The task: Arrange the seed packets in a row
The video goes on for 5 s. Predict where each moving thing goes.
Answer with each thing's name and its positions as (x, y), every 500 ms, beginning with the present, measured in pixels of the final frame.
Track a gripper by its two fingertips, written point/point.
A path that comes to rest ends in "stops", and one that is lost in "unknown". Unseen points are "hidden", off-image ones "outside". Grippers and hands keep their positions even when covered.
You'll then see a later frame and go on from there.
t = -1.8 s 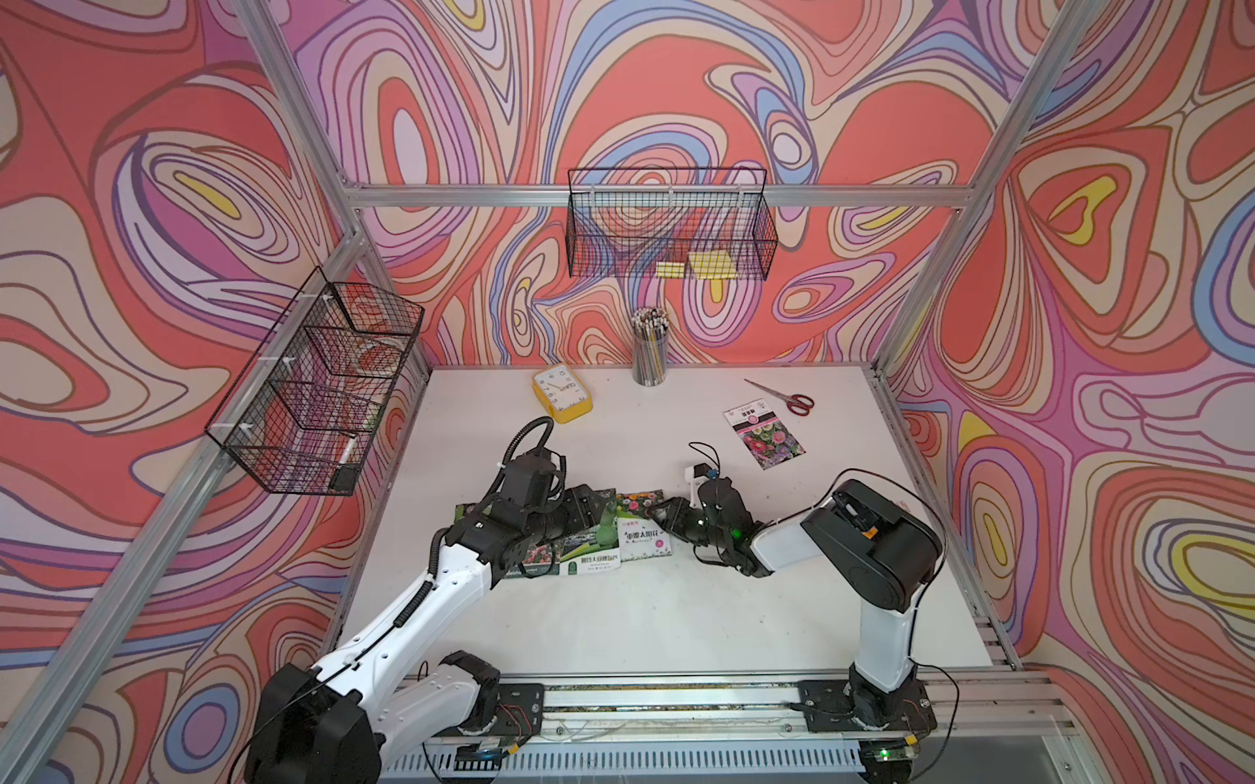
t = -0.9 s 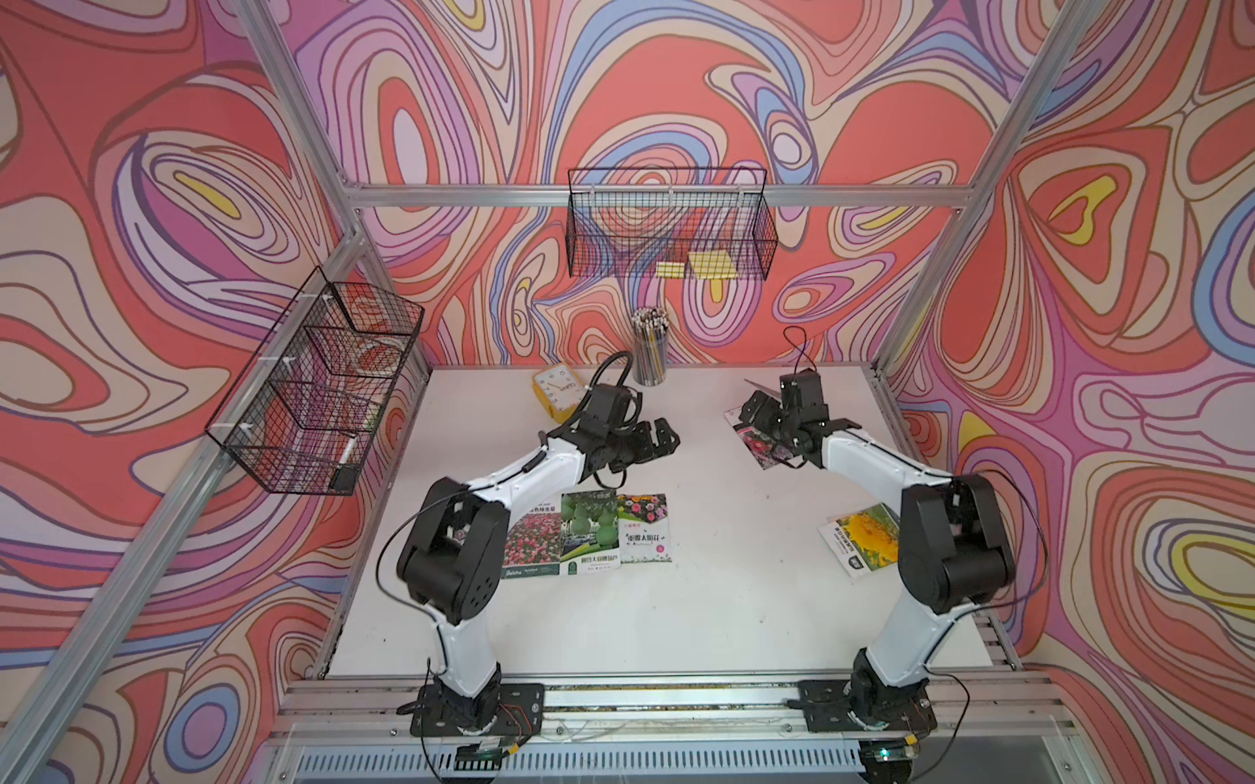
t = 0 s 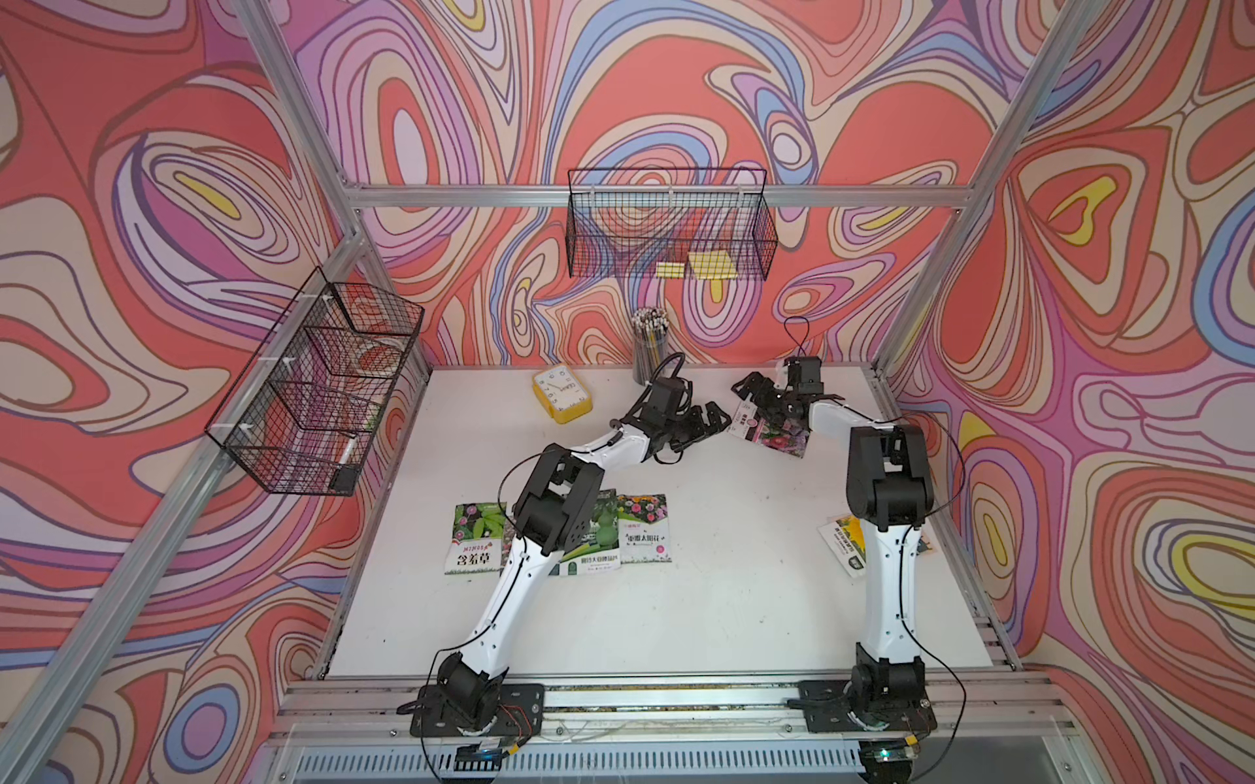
pink flower seed packet: (773, 429) (745, 443) (730, 445) (730, 446) (729, 454) (723, 469) (721, 475) (718, 481) (716, 487) (724, 495) (708, 487)
robot's left gripper: (701, 436)/(731, 421) (682, 449)/(713, 433) (688, 462)/(719, 444) (700, 455)/(728, 435) (701, 455)/(729, 434) (701, 462)/(730, 444) (693, 473)/(722, 455) (674, 491)/(707, 484) (679, 499)/(705, 493) (698, 504)/(699, 504) (686, 494)/(687, 494)
robot's right gripper: (733, 388)/(756, 410) (712, 430)/(728, 455) (727, 402)/(752, 424) (717, 397)/(743, 417) (715, 414)/(735, 436) (721, 435)/(734, 455) (735, 470)/(736, 471) (730, 478)/(731, 478) (727, 477)/(727, 477) (727, 475)/(729, 483) (728, 488)/(733, 500)

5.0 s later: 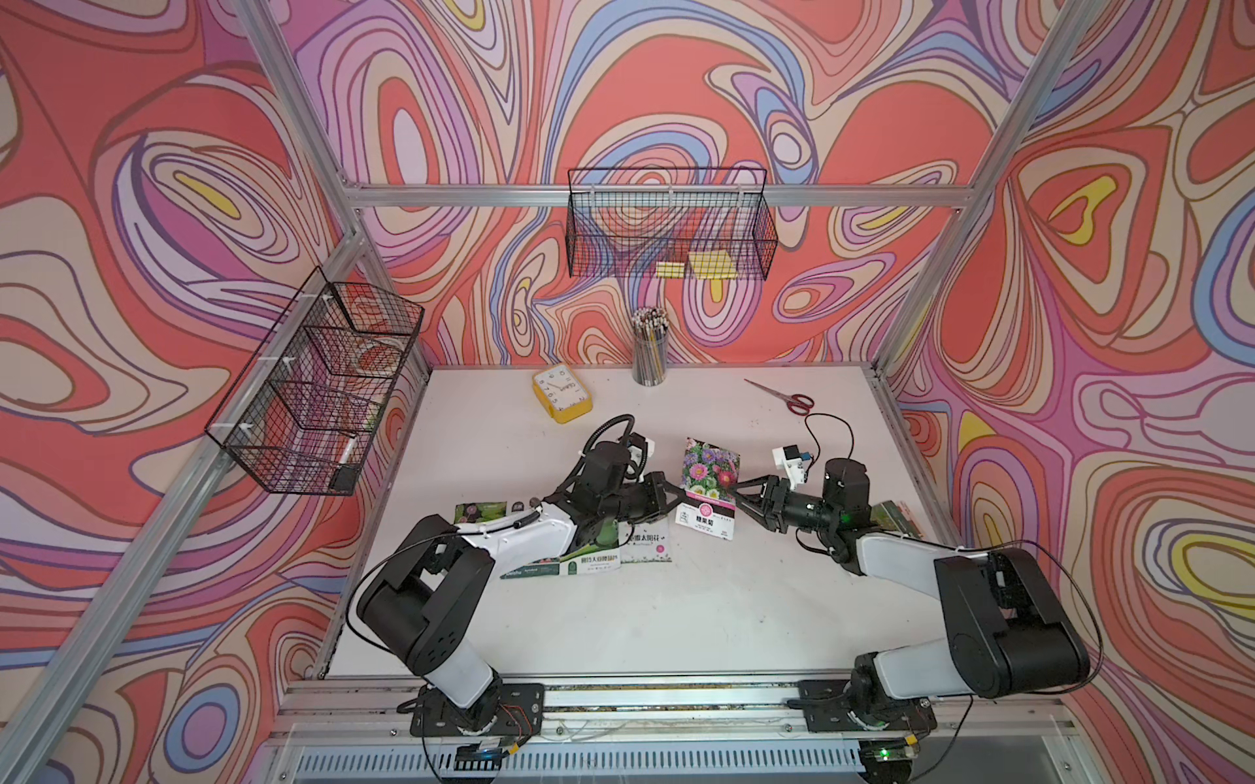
pink flower seed packet: (708, 488) (714, 472) (707, 502) (701, 515) stops
green seed packet with yellow flower: (871, 539) (871, 539) (871, 539) (871, 539) (871, 539) (871, 539) (872, 539) (874, 539) (871, 534) (851, 504) (849, 498)
robot's left gripper: (686, 496)/(686, 496) (691, 486)/(692, 486) (624, 484)/(657, 471) (602, 494)/(638, 483) (604, 496)/(639, 485) (605, 498)/(640, 487) (608, 505)/(647, 494) (681, 483)/(724, 483) (756, 512)/(796, 518) (771, 493)/(810, 500) (768, 491)/(805, 494)
robot's right gripper: (728, 488)/(733, 500) (730, 487)/(730, 488) (727, 514)/(728, 514) (717, 531)/(718, 532) (711, 534)/(712, 534) (709, 523)/(726, 535) (792, 493)/(828, 519) (853, 491)/(886, 524) (839, 482)/(866, 515) (767, 431)/(782, 458) (830, 440)/(859, 475)

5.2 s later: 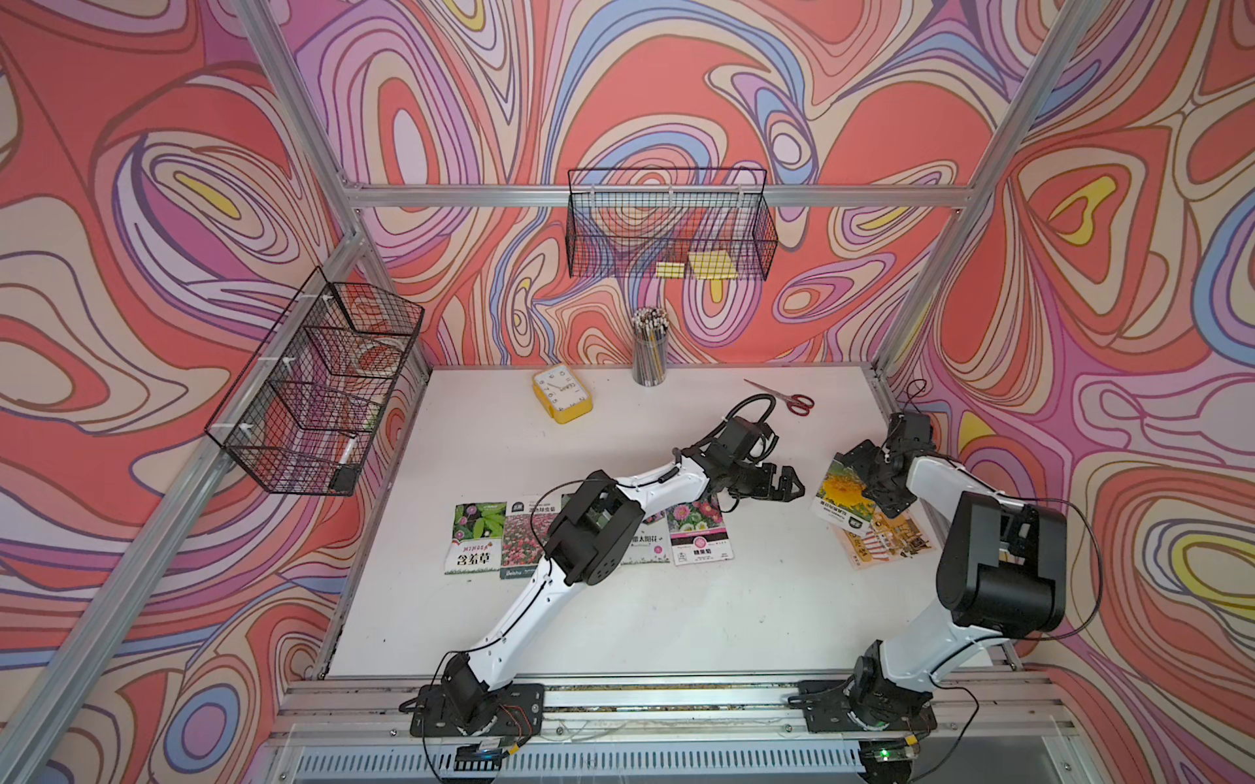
green seed packet with yellow flower: (849, 496) (839, 491) (806, 490) (801, 482) (811, 456) (797, 453) (798, 461) (726, 494) (729, 495) (733, 495) (745, 477)
orange striped seed packet: (882, 535) (873, 524) (856, 515) stops
robot's left gripper: (768, 491)/(805, 493) (776, 493)/(811, 491) (781, 495)/(813, 488) (781, 495)/(811, 487) (747, 506)/(777, 487) (766, 491)/(779, 472) (779, 484)/(779, 484) (707, 496)/(708, 495) (704, 506)/(704, 505) (688, 490)/(694, 485) (707, 524)/(733, 504)
robot's right gripper: (851, 464)/(882, 501) (845, 455)/(868, 490) (813, 464)/(822, 489) (809, 495)/(809, 496) (814, 451)/(814, 451) (802, 457)/(802, 457) (801, 458)/(806, 468) (778, 451)/(804, 471) (753, 474)/(772, 491) (755, 475)/(756, 476) (773, 455)/(773, 455)

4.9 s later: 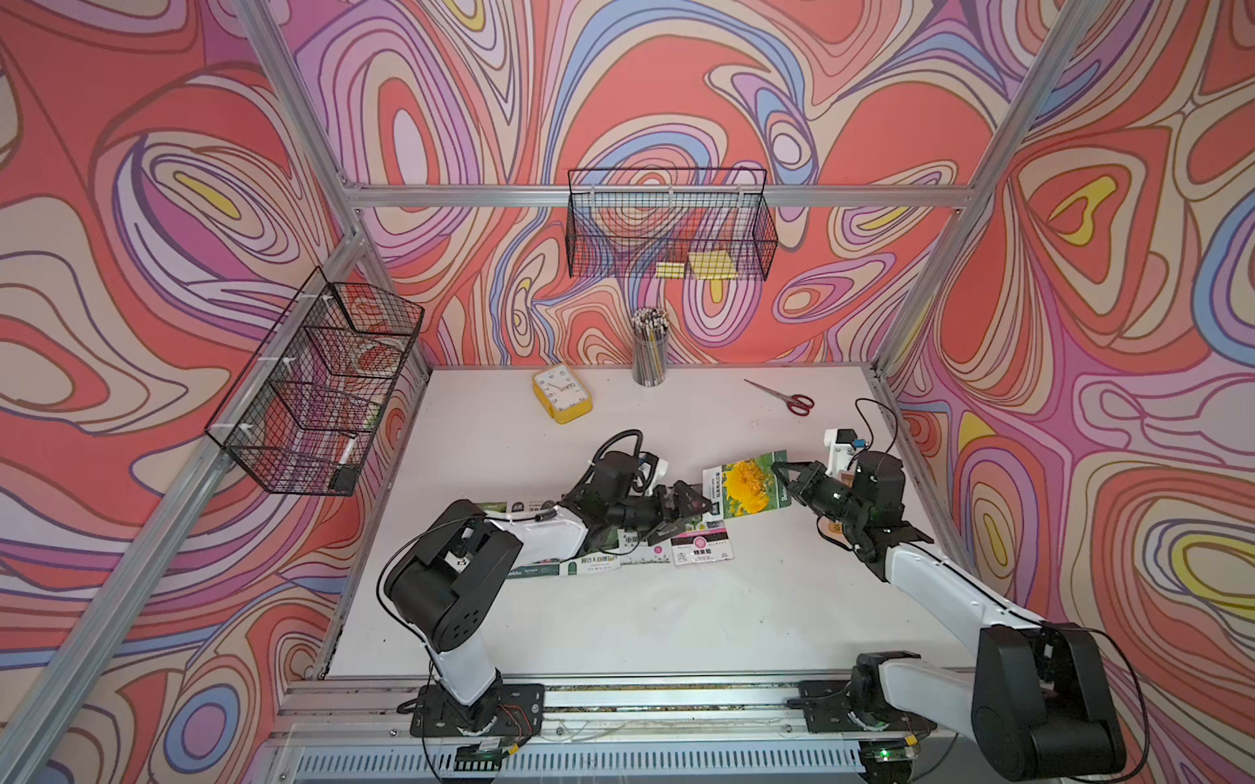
green seed packet with yellow flower: (747, 486) (739, 451) (736, 447) (742, 446) (746, 450) (740, 454) (739, 457) (748, 493) (744, 490) (747, 492) (756, 510)
robot's left gripper: (685, 526)/(711, 506) (727, 509)/(746, 485) (732, 484)/(742, 469) (737, 501)/(752, 479) (745, 494)/(759, 473) (756, 467)/(757, 466) (743, 477)/(744, 476) (746, 512)/(747, 511) (739, 511)/(740, 511) (731, 508)/(741, 503) (665, 506)/(693, 492)
robot's right gripper: (773, 464)/(774, 465) (769, 438)/(770, 438) (770, 446)/(770, 446) (774, 436)/(775, 436) (774, 439)/(774, 439) (775, 448)/(776, 450) (780, 450)/(793, 464) (762, 483)/(772, 496) (757, 491)/(763, 503) (766, 497)/(767, 497) (777, 517)/(778, 517)

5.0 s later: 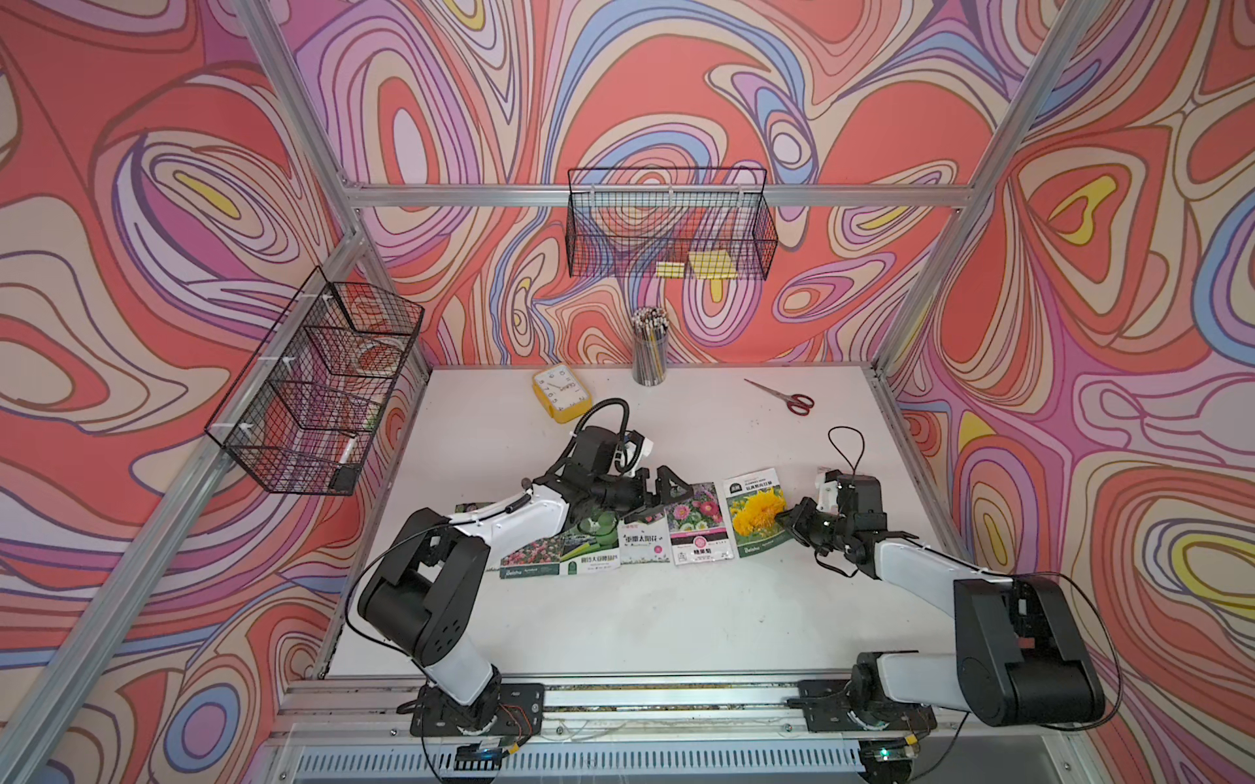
orange striped seed packet: (849, 510) (849, 510) (849, 510) (849, 510) (849, 510) (849, 510) (849, 510) (843, 510) (826, 513) (824, 505) (847, 479)
robot's left gripper: (663, 508)/(692, 494) (662, 510)/(691, 496) (664, 507)/(693, 493) (666, 507)/(693, 492) (666, 507)/(694, 493) (702, 488)/(735, 480) (787, 493)/(823, 488) (797, 491)/(832, 481) (800, 497)/(834, 484) (806, 503)/(838, 490) (788, 495)/(821, 476)
robot's right gripper: (777, 517)/(778, 518) (773, 519)/(774, 519) (767, 517)/(768, 517) (769, 521)/(769, 522) (762, 514)/(782, 532) (796, 482)/(834, 512) (863, 479)/(895, 518) (848, 465)/(871, 501) (827, 472)/(837, 503) (829, 492)/(830, 496) (862, 461)/(862, 462)

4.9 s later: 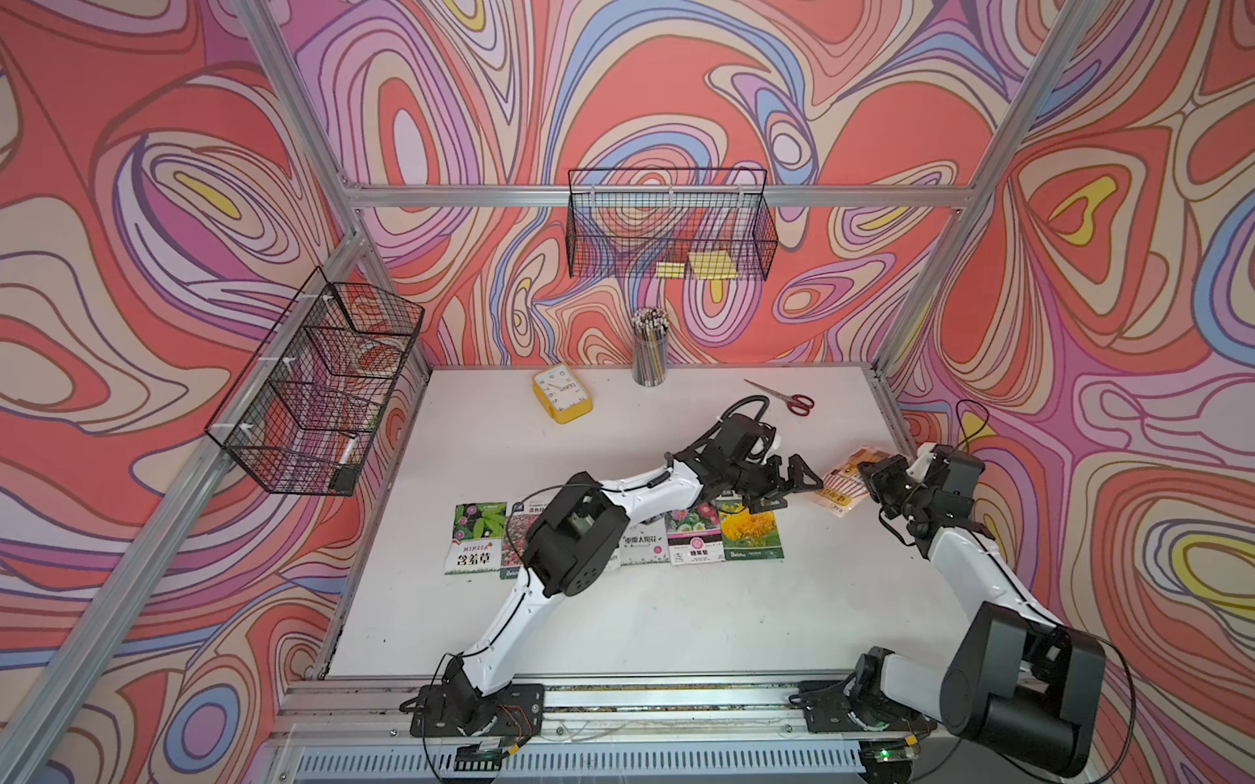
orange striped seed packet: (851, 480) (822, 468) (828, 476) (754, 486) (738, 505) (728, 502) (748, 476) (753, 461) (755, 457) (777, 468) (814, 510)
robot's left gripper: (789, 503)/(823, 486) (778, 521)/(805, 495) (797, 498)/(804, 490) (751, 498)/(751, 497) (715, 507)/(715, 506) (702, 500)/(702, 500) (692, 517)/(709, 491) (742, 506)/(757, 480) (750, 474)/(751, 473) (770, 483)/(770, 482) (800, 528)/(800, 528)
robot's right gripper: (860, 465)/(861, 465) (830, 452)/(830, 453) (831, 462)/(831, 463) (797, 447)/(817, 472) (767, 475)/(781, 496) (765, 485)/(765, 486) (784, 464)/(785, 464) (788, 440)/(788, 441) (792, 452)/(792, 453) (809, 442)/(830, 464) (817, 487)/(841, 511)

